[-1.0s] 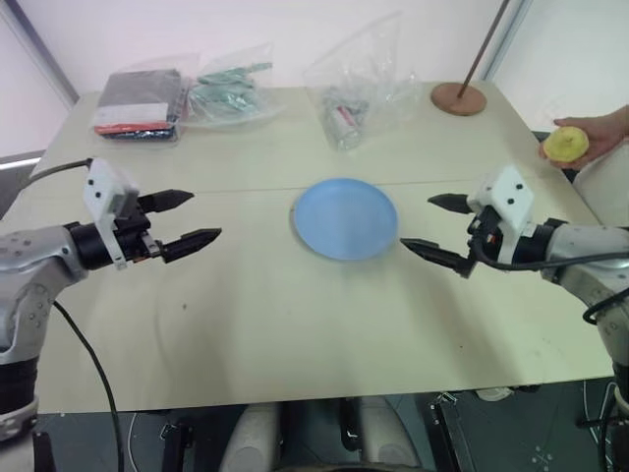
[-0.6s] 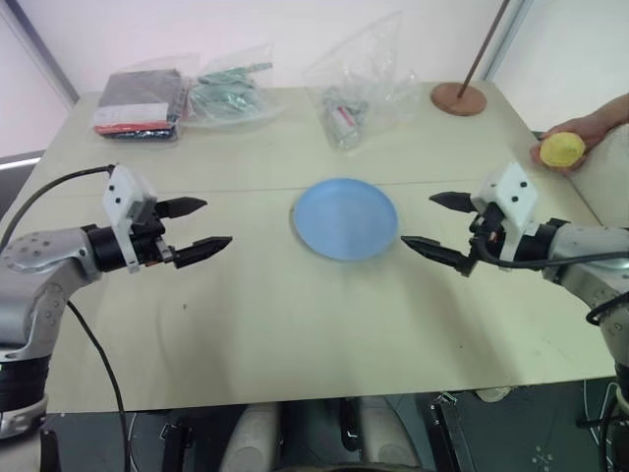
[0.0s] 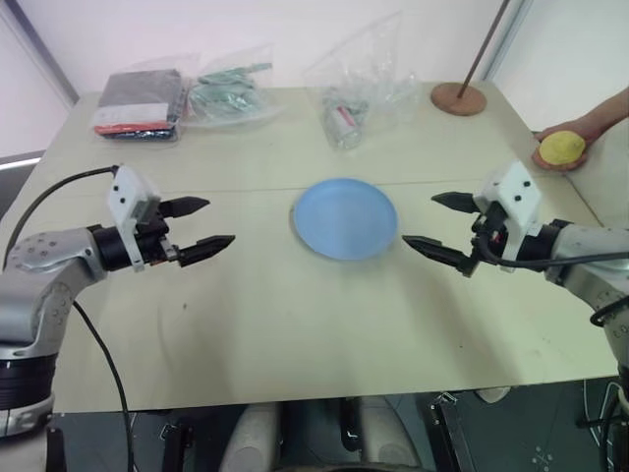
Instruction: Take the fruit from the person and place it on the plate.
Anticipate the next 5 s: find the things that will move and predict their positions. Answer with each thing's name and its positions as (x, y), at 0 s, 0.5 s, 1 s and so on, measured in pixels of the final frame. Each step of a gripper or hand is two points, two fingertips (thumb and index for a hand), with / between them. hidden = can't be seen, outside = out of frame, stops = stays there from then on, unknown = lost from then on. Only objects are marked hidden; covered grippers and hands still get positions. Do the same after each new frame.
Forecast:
yellow pear: (561, 147) (466, 87) (243, 71) (228, 84) (225, 93) (225, 88) (251, 104) (316, 173) (327, 206) (328, 211) (328, 216)
left gripper: (210, 202)/(236, 236) (213, 201)/(239, 236) (206, 171)/(239, 197) (212, 119)/(254, 128) (212, 102)/(258, 106) (214, 100)/(257, 103) (243, 118)/(277, 129) (314, 178)/(329, 197) (323, 206)/(336, 227) (297, 187)/(312, 214) (270, 167)/(287, 201)
right gripper: (430, 198)/(402, 237) (430, 199)/(402, 237) (431, 193)/(401, 231) (425, 189)/(394, 229) (424, 187)/(393, 226) (425, 186)/(394, 225) (427, 185)/(394, 224) (425, 188)/(392, 227) (422, 191)/(387, 229) stops
person's hand: (537, 137)/(535, 158) (460, 58)/(442, 79) (221, 38)/(213, 53) (205, 54)/(202, 62) (205, 72)/(200, 63) (219, 56)/(203, 43) (458, 112)/(462, 122) (531, 151)/(523, 147) (539, 155)/(529, 152) (536, 155)/(526, 151) (533, 155)/(523, 150)

